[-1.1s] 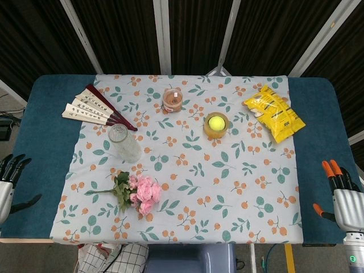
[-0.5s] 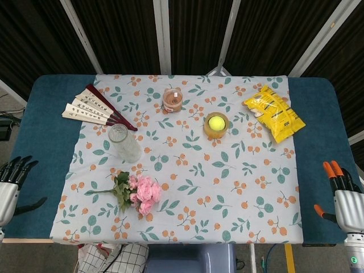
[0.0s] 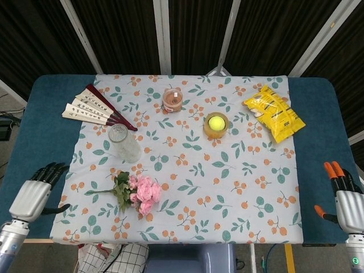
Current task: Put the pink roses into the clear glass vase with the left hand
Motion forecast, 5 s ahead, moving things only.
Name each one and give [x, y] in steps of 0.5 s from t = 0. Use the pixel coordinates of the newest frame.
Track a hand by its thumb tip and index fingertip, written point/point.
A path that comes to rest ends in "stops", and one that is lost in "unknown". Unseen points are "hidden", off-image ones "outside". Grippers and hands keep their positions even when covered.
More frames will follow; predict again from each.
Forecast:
pink rose bouquet: [134, 193] [134, 193] [134, 193] [134, 193] [135, 193] [140, 191] [144, 163] [142, 131] [134, 114] [130, 115] [122, 115]
left robot hand: [70, 205]/[69, 166] [104, 207]/[107, 170] [132, 208]/[137, 173] [138, 205]/[144, 175] [137, 202]/[143, 178] [142, 202]/[152, 175] [143, 175]/[156, 143] [139, 144]/[150, 106] [127, 127]/[135, 89] [123, 129]/[129, 94] [115, 130]/[120, 93]
right robot hand: [315, 206]/[325, 163] [317, 206]/[328, 163] [319, 206]/[331, 163] stops

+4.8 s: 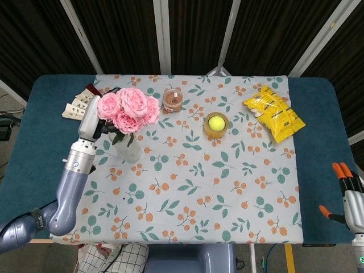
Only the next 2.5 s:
pink rose bouquet: [127, 114] [116, 116] [117, 126] [116, 133] [111, 136] [110, 136]
left robot hand: [120, 129]/[125, 93] [110, 130]/[114, 93] [106, 141]/[115, 99] [89, 149]/[93, 103] [58, 161]/[50, 116] [49, 184]/[42, 143]

